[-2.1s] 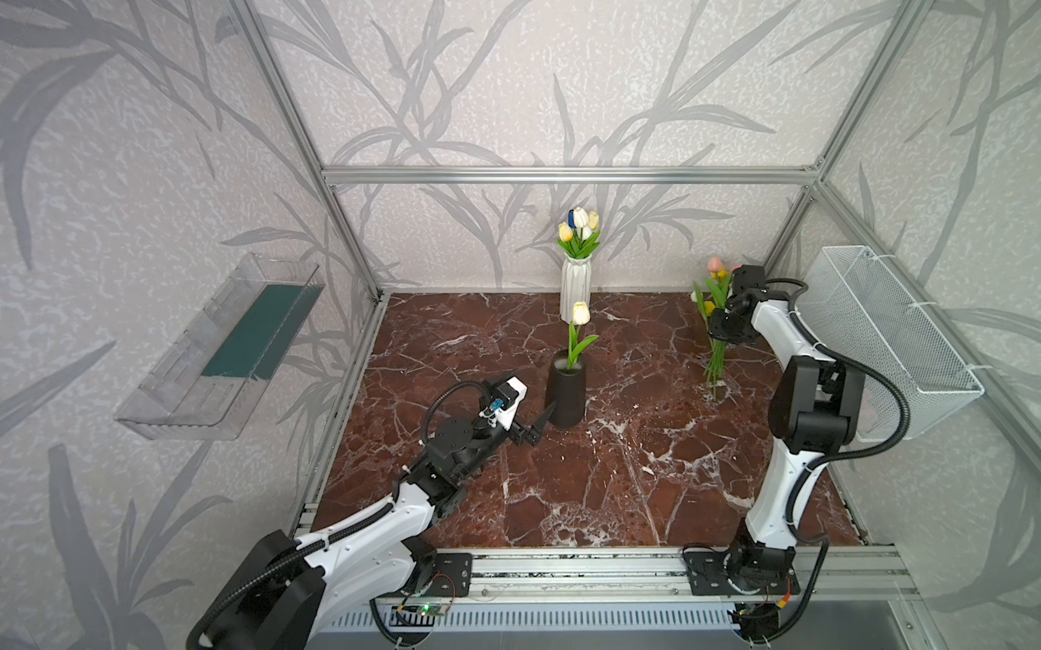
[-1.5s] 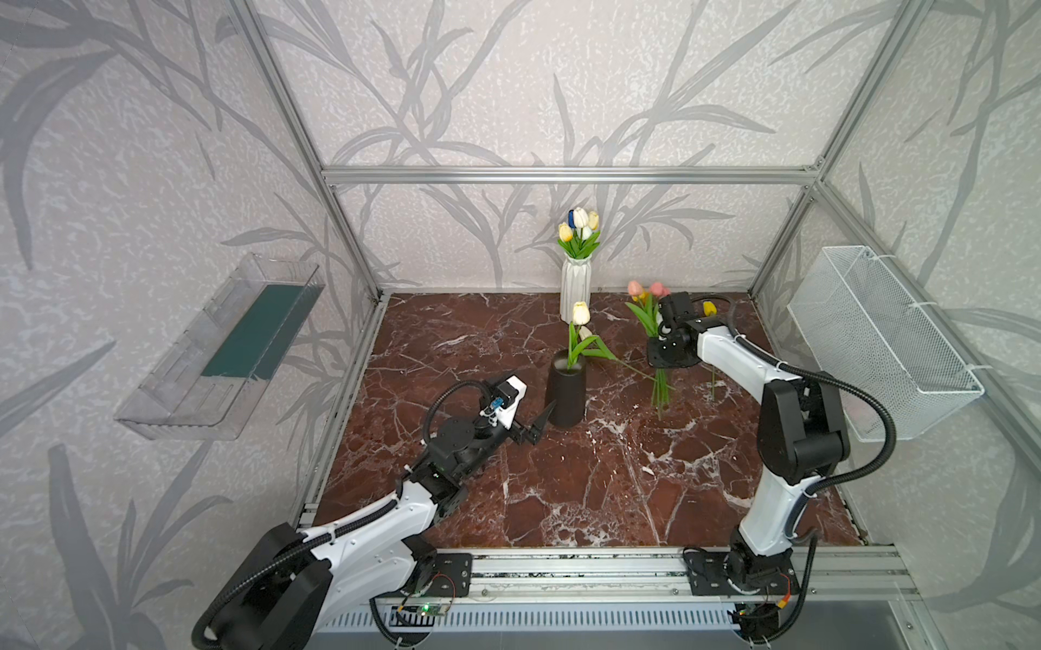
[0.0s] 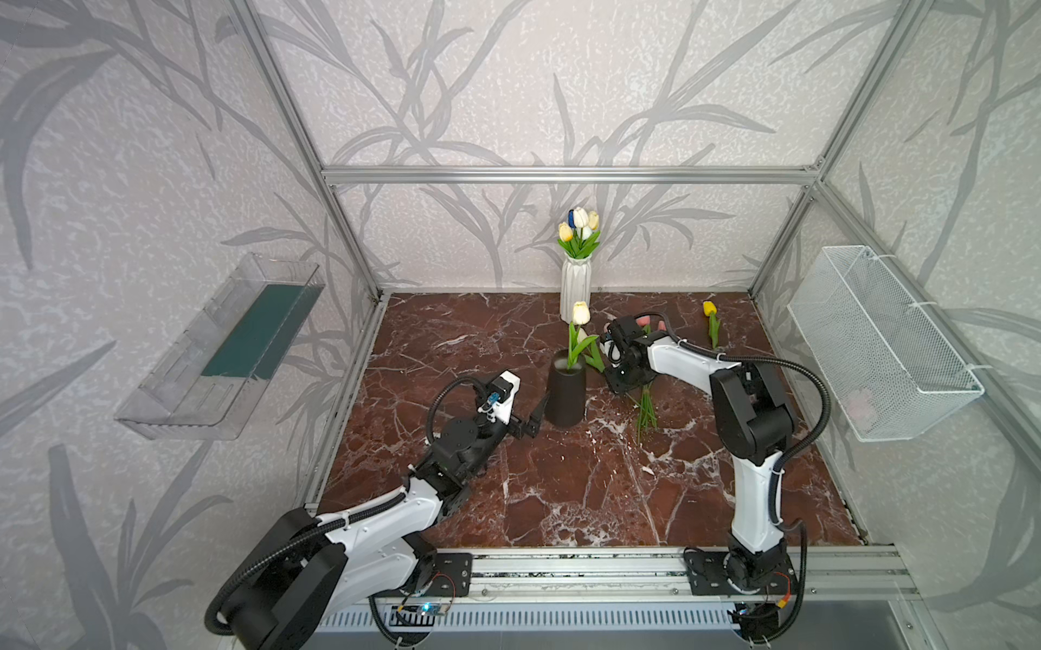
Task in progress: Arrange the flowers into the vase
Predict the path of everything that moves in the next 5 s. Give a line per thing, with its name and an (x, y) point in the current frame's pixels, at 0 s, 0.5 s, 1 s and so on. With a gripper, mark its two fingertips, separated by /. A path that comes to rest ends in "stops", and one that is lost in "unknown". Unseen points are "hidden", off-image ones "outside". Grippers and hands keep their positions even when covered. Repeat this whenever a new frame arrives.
white tulip: (612, 361) (615, 364) (622, 314) (622, 296) (582, 291) (570, 305) (561, 341) stops
robot's right gripper: (610, 389)/(624, 384) (612, 385)/(614, 385) (621, 332)/(622, 332) (615, 329)/(616, 328) (570, 319)/(571, 318) (564, 326)/(564, 325) (565, 347)/(576, 333) (595, 324)/(613, 307) (647, 358)/(661, 358) (642, 391)/(656, 391) (643, 394)/(650, 394)

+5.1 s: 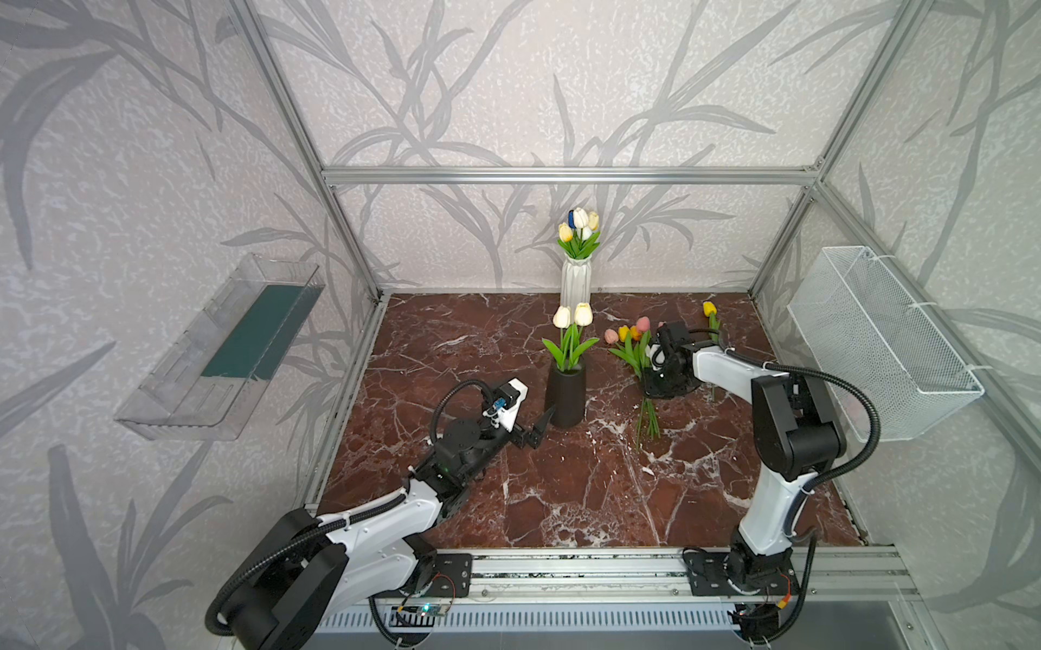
bunch of pink and yellow tulips: (639, 367) (638, 367) (638, 366) (638, 358) (642, 321) (651, 281) (593, 280) (572, 274) (561, 286) (553, 296) (499, 323)
robot's right gripper: (644, 394)/(649, 394) (640, 394)/(650, 394) (642, 396)/(648, 396) (645, 387)/(649, 387) (649, 362)/(652, 362) (652, 331)/(655, 330) (586, 330)/(588, 327) (572, 314)/(574, 312) (565, 326)/(567, 324) (563, 338)/(565, 336) (559, 347)/(569, 337)

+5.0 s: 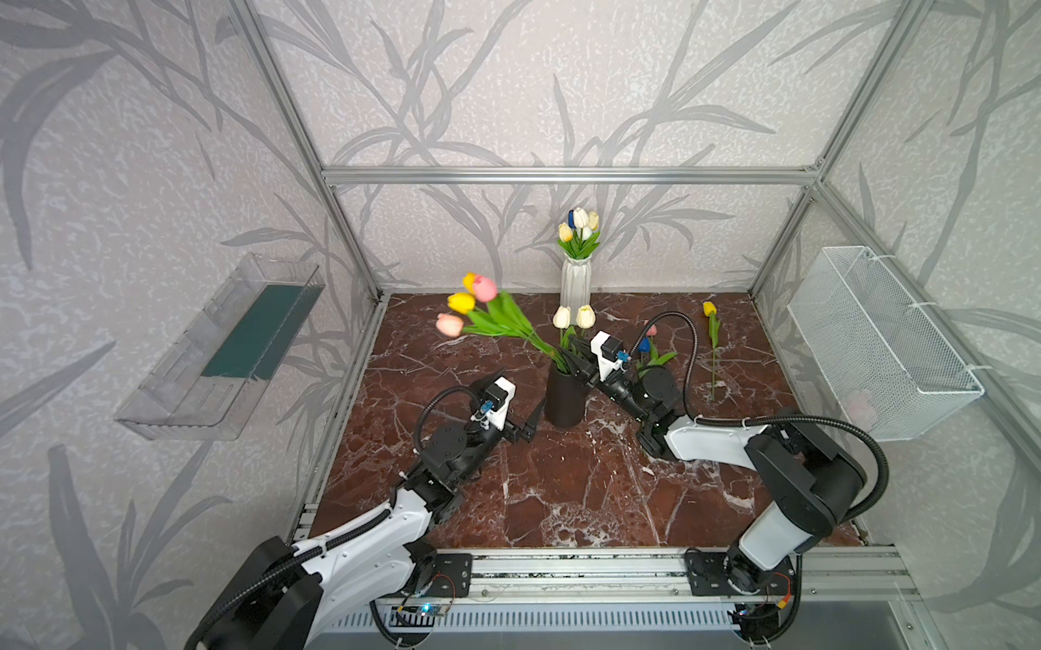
bunch of pink and yellow tulips: (499, 323) (485, 418) (487, 431) (489, 434) (493, 425) (501, 408) (483, 372) (499, 289) (564, 260) (573, 264) (561, 273)
robot's left gripper: (506, 369)/(545, 396) (506, 367)/(543, 392) (456, 371)/(494, 359) (480, 446)/(512, 426) (498, 456)/(527, 438) (515, 435)/(516, 434) (486, 413)/(487, 412) (494, 337)/(496, 337) (557, 320)/(558, 321) (569, 318)/(570, 319) (557, 322)/(558, 323)
robot's right gripper: (559, 347)/(569, 337) (562, 347)/(567, 341) (567, 363)/(579, 343) (578, 422)/(592, 396) (585, 428)/(599, 402) (590, 426)/(607, 401) (594, 423)/(612, 399) stops

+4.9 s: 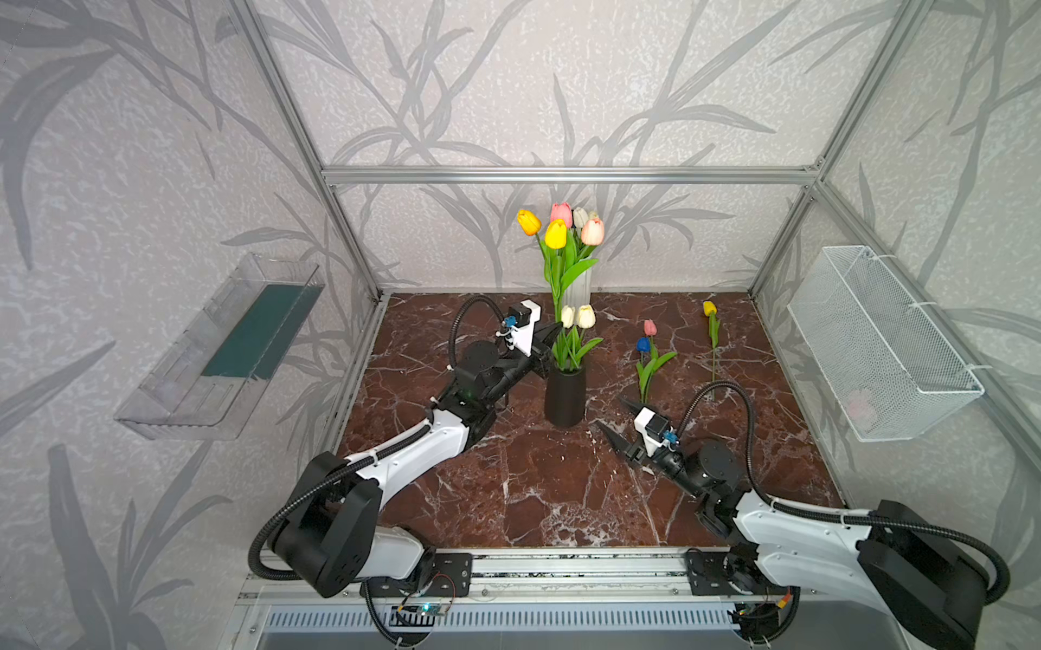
bunch of pink and yellow tulips: (560, 271) (567, 282) (572, 291) (576, 297) (576, 297) (576, 297) (576, 297) (576, 297) (577, 296) (575, 313) (570, 332)
robot's left gripper: (559, 323)/(560, 323) (560, 328)/(562, 328) (558, 335)/(568, 342) (548, 334)/(563, 343) (534, 271)/(569, 291) (557, 286)/(589, 303) (570, 289)/(589, 300) (574, 290)/(583, 297) (575, 292)/(581, 296) (574, 315)/(580, 320) (566, 328)/(574, 335)
robot's right gripper: (597, 422)/(616, 398) (597, 422)/(616, 398) (597, 422)/(616, 399) (596, 423)/(614, 400) (595, 425)/(613, 401) (593, 428)/(610, 404) (589, 433)/(606, 408) stops

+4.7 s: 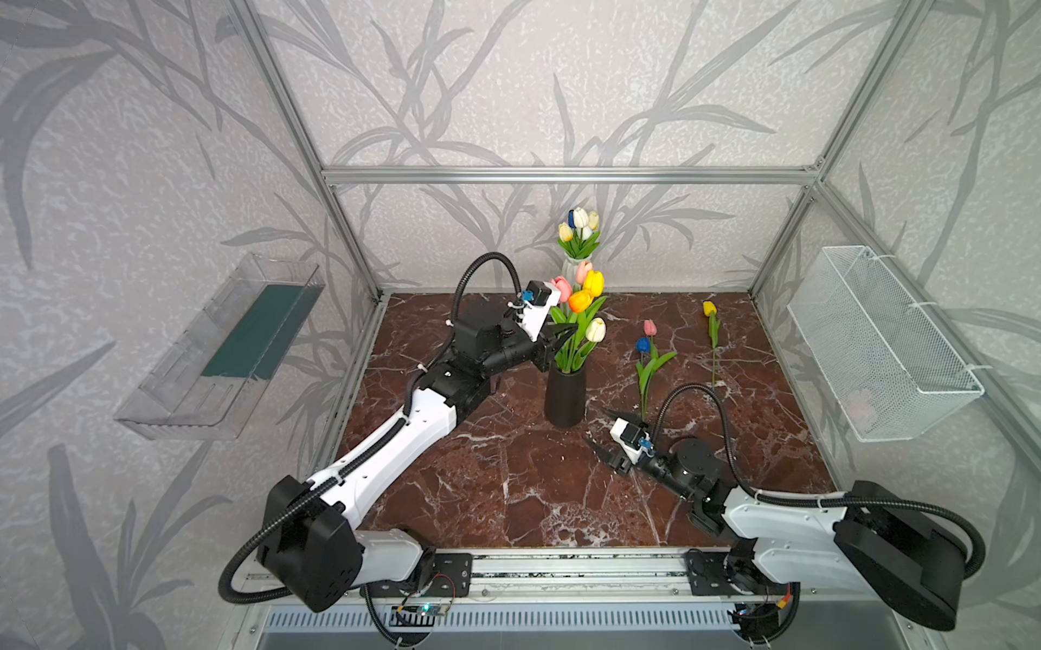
bunch of pink and yellow tulips: (574, 320) (568, 340) (564, 351) stops
pink tulip: (651, 370) (651, 370) (651, 370) (651, 370) (651, 370) (650, 370) (648, 367) (667, 338) (647, 296) (609, 294) (595, 299)
robot's left gripper: (572, 321)/(578, 327) (558, 323)/(576, 340) (517, 324)/(548, 348) (520, 379)/(552, 406) (545, 400)/(574, 430) (544, 394)/(574, 424) (544, 393)/(574, 423) (536, 380)/(570, 408) (513, 365)/(552, 386) (508, 369)/(547, 389) (507, 372)/(546, 392)
robot's right gripper: (583, 437)/(600, 410) (581, 436)/(598, 409) (586, 409)/(611, 380) (661, 329)/(684, 328) (663, 359)/(678, 360) (646, 378)/(658, 380) (650, 388)/(651, 388) (666, 363)/(667, 364) (631, 338)/(632, 337) (589, 331)/(590, 330) (586, 325)/(586, 324)

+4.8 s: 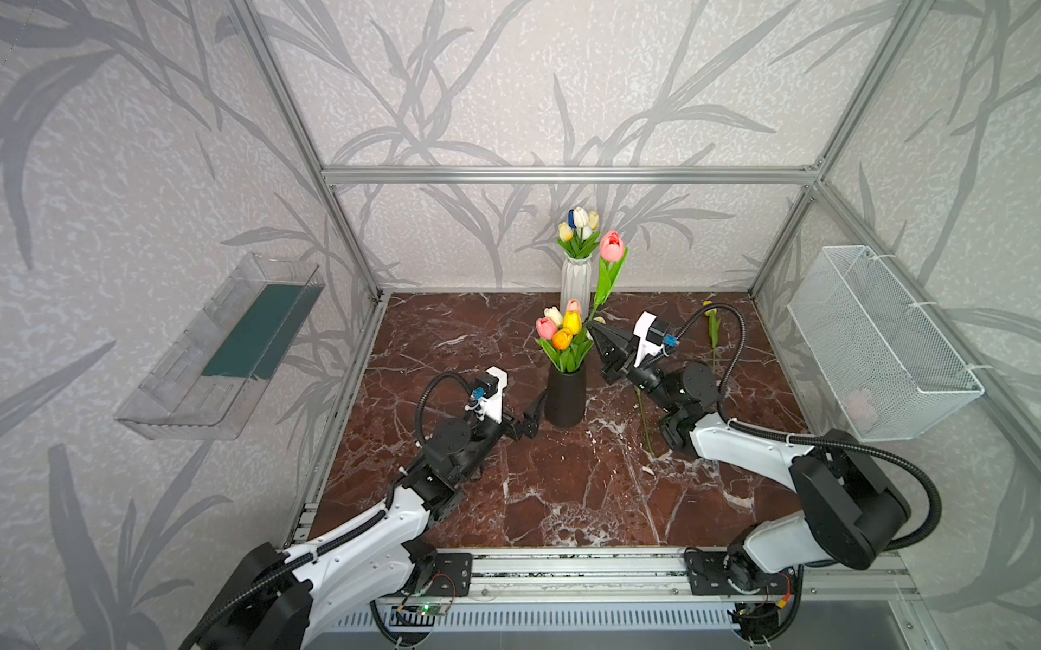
pink tulip: (599, 292) (589, 311) (582, 327) (578, 350) (576, 367) stops
blue tulip: (639, 388) (639, 388) (639, 388) (639, 388) (639, 388) (639, 388) (639, 388) (638, 388) (635, 376) (663, 298) (650, 289)
robot's left gripper: (506, 371)/(545, 391) (508, 373)/(547, 393) (508, 373)/(547, 393) (509, 374)/(548, 394) (509, 373)/(548, 393) (528, 381)/(562, 409) (543, 400)/(570, 435) (540, 401)/(568, 435) (531, 393)/(563, 425) (524, 384)/(558, 413) (526, 382)/(561, 411)
robot's right gripper: (589, 323)/(590, 322) (583, 336)/(584, 335) (580, 356)/(581, 355) (575, 368)/(581, 361) (588, 373)/(601, 357) (646, 346)/(663, 344) (645, 403)/(659, 401) (635, 408)/(649, 406) (636, 399)/(637, 399) (646, 317)/(647, 316) (622, 309)/(623, 308)

